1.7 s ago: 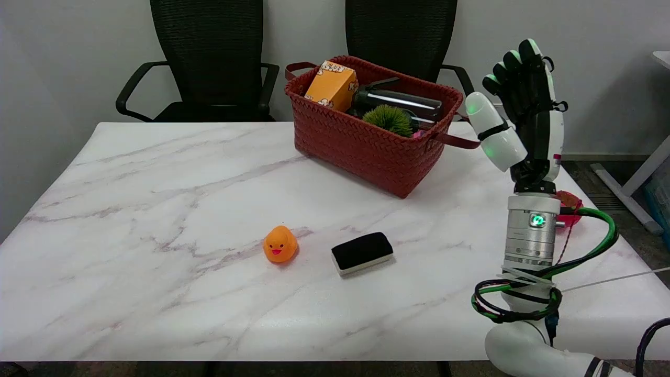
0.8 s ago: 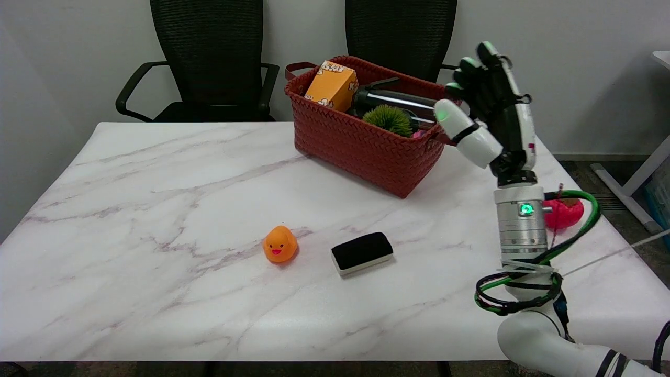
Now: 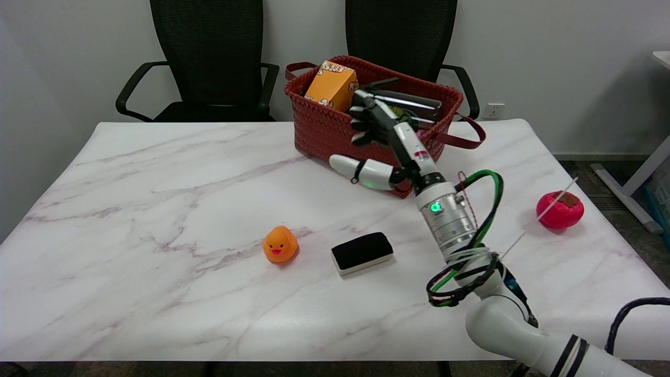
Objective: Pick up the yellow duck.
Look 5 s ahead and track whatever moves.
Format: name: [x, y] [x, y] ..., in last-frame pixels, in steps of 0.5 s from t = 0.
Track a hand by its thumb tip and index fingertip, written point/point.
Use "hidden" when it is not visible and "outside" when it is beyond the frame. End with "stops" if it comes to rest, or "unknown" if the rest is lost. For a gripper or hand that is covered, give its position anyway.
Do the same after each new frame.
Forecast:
yellow-orange rubber duck: [281, 245] [281, 245] [281, 245] [281, 245] [281, 245] [285, 247] [295, 250] [306, 254] [310, 256] stops
five-fingered robot hand: [333, 160]/[356, 94] [311, 194]/[320, 132] [288, 227]/[284, 169] [275, 256]/[261, 191] [269, 275]/[249, 206] [270, 273]/[255, 217] [274, 263]/[272, 228] [279, 252]/[289, 239] [281, 248]/[296, 239] [282, 240]/[296, 232] [292, 250]/[292, 194]

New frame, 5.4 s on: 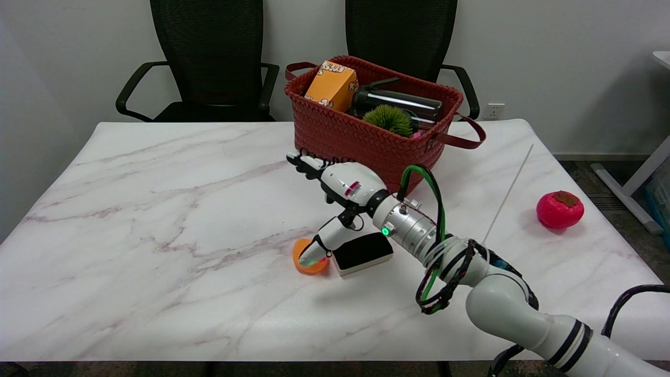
yellow-orange rubber duck: [311, 257] [311, 257] [311, 257] [311, 257] [311, 257] [311, 257] [310, 259] [309, 256] [309, 252] [308, 245] [307, 228]
five-fingered robot hand: [303, 262]/[289, 157] [317, 262]/[304, 179] [322, 269]/[308, 191] [318, 272]/[306, 197] [313, 274]/[304, 203] [307, 274]/[305, 215] [303, 273]/[314, 241] [301, 269]/[313, 237] [300, 264]/[313, 232] [297, 258]/[312, 227] [296, 241]/[312, 210]

